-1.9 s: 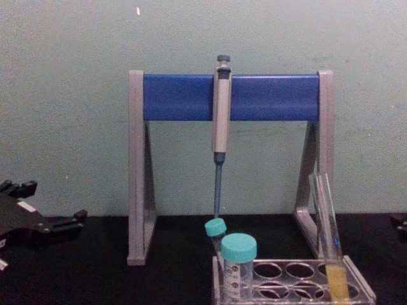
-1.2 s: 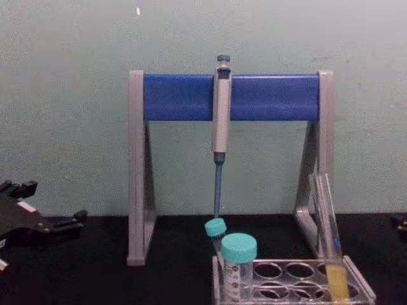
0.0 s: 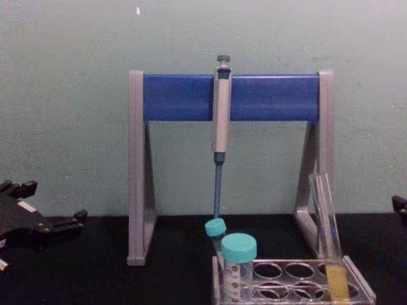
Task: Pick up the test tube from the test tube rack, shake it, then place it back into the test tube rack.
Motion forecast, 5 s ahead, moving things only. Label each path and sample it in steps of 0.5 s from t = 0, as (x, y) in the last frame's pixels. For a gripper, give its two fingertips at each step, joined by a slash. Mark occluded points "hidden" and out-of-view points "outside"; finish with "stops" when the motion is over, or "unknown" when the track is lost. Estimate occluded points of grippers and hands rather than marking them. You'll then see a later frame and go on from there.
robot's right gripper: (396, 201)/outside (395, 189)/outside (384, 206)/outside (363, 214)/(402, 183) (336, 220)/(372, 190) (313, 217)/(346, 188) (303, 216)/(336, 189) (300, 216)/(332, 191) (300, 216)/(333, 191) (302, 212)/(329, 192) (311, 206)/(322, 198)

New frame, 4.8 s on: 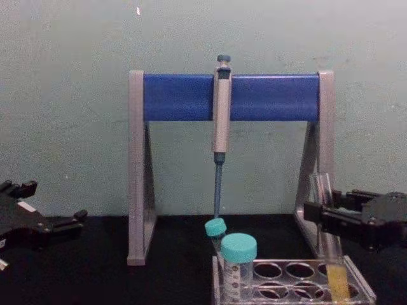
glass test tube with yellow liquid: (332, 246) (336, 245) (339, 243) (341, 233) (348, 196) (346, 168) (339, 164) (334, 171) (341, 187) (367, 178) (347, 169)
robot's right gripper: (307, 209)/(325, 195) (314, 205)/(322, 199) (314, 205)/(322, 199) (317, 188)/(325, 182) (331, 143)/(339, 138) (333, 115)/(342, 110) (326, 113)/(336, 107) (314, 118)/(323, 112) (320, 135)/(328, 129) (362, 125)/(370, 120) (332, 111)/(340, 107)

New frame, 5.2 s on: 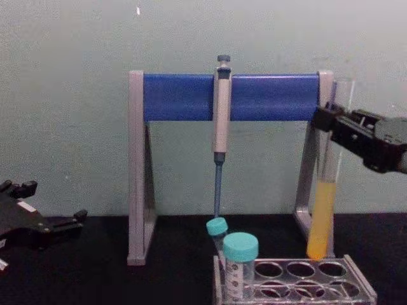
glass test tube with yellow liquid: (330, 169) (344, 190) (362, 182) (341, 171) (312, 179) (331, 201) (342, 200) (326, 178) (323, 176) (341, 178) (350, 191)
robot's right gripper: (317, 114)/(325, 110) (322, 131)/(329, 127) (352, 126)/(360, 122) (328, 114)/(336, 110) (287, 118)/(294, 114) (301, 145)/(307, 139) (345, 134)/(352, 129) (314, 116)/(321, 112) (305, 117)/(312, 113) (325, 119)/(332, 115) (340, 132)/(347, 128)

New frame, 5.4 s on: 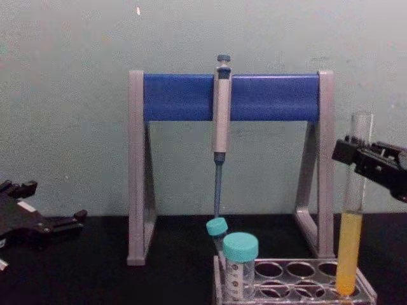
glass test tube with yellow liquid: (354, 203) (351, 224) (349, 234) (346, 240) (344, 244) (343, 245) (337, 245) stops
robot's right gripper: (338, 146)/(345, 142) (334, 173)/(341, 168) (330, 185)/(337, 180) (326, 195)/(333, 190) (322, 201)/(329, 196) (323, 202)/(330, 197) (321, 202)/(330, 195) (313, 207)/(335, 191) (311, 209)/(339, 189) (353, 114)/(393, 95) outside

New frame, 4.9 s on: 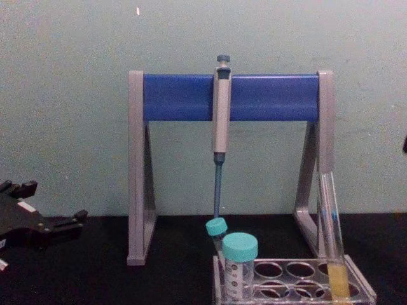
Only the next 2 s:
robot's right gripper: outside (402, 206)/outside stops

